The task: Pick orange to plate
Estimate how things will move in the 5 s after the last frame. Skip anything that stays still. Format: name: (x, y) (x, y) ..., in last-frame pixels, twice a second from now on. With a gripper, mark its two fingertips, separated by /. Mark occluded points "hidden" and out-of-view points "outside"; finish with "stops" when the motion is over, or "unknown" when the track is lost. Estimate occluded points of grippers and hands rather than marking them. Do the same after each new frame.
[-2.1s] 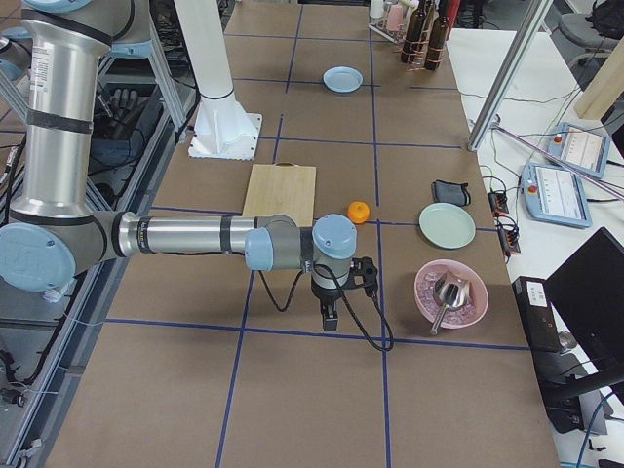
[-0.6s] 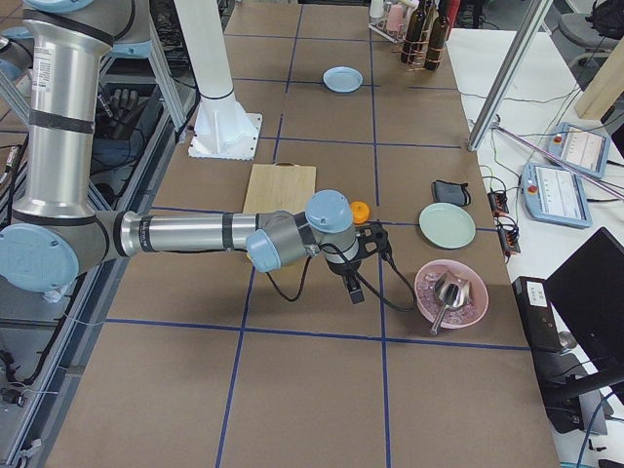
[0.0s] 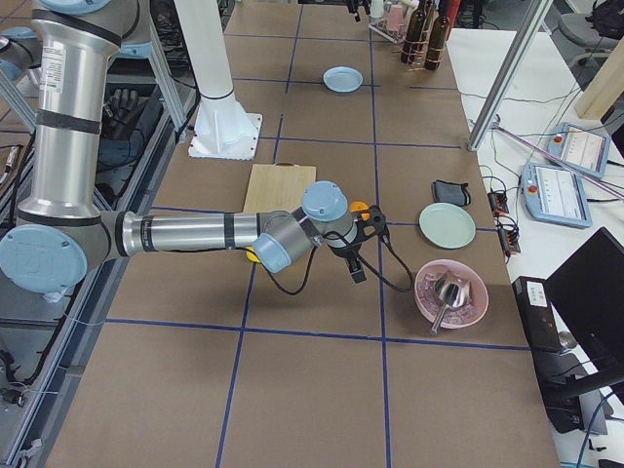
light blue plate: (342, 79) (342, 79) (342, 79) (342, 79) (342, 79) (341, 80) (341, 81) (344, 94) (348, 114) (353, 135) (354, 139)
robot's left gripper: (367, 18)/(357, 24) (354, 46)/(350, 54) (347, 59)/(344, 66) (345, 63)/(343, 70) (345, 67)/(343, 72) (344, 70)/(344, 70) (342, 69)/(342, 69) (358, 81)/(358, 81) (364, 114)/(363, 114) (357, 124)/(357, 124) (359, 119)/(357, 123)

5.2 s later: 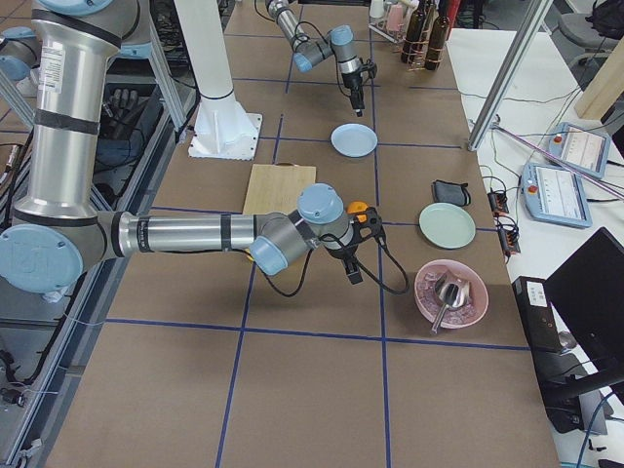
orange: (358, 212) hidden hidden hidden hidden (358, 212) (358, 212) (358, 212) (358, 212) (361, 195) (362, 173)
robot's left gripper: (362, 109)/(360, 115) (372, 57)/(368, 66) (380, 16)/(373, 27) outside outside stops
robot's right gripper: (348, 247)/(358, 276) (353, 238)/(363, 267) (357, 232)/(367, 260) (360, 215)/(372, 242) (360, 204)/(370, 229) (362, 191)/(370, 212) (363, 196)/(371, 215) (358, 203)/(366, 221) (357, 206)/(365, 224) (361, 197)/(367, 211) (366, 153)/(369, 166)

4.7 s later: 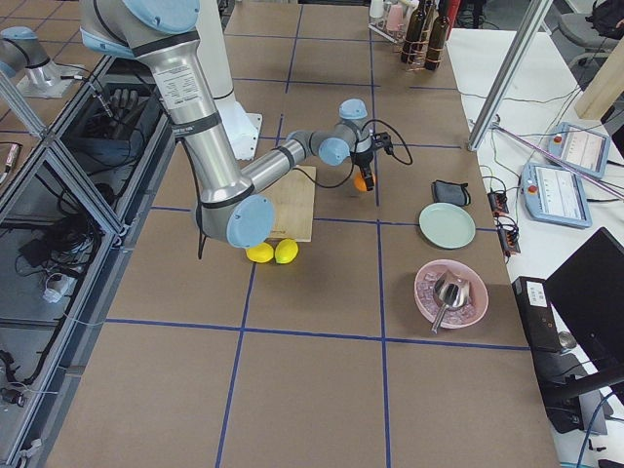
orange: (364, 181) (360, 166) (357, 150) (354, 137) stops
robot's right gripper: (365, 178)/(369, 191) (366, 137)/(367, 148) (359, 133)/(359, 143) (356, 134)/(357, 145) (364, 129)/(366, 142) (377, 143)/(386, 159) (389, 181)/(408, 199) (371, 247)/(390, 273) (333, 291)/(346, 323) (328, 294)/(337, 327) (328, 294)/(337, 327)

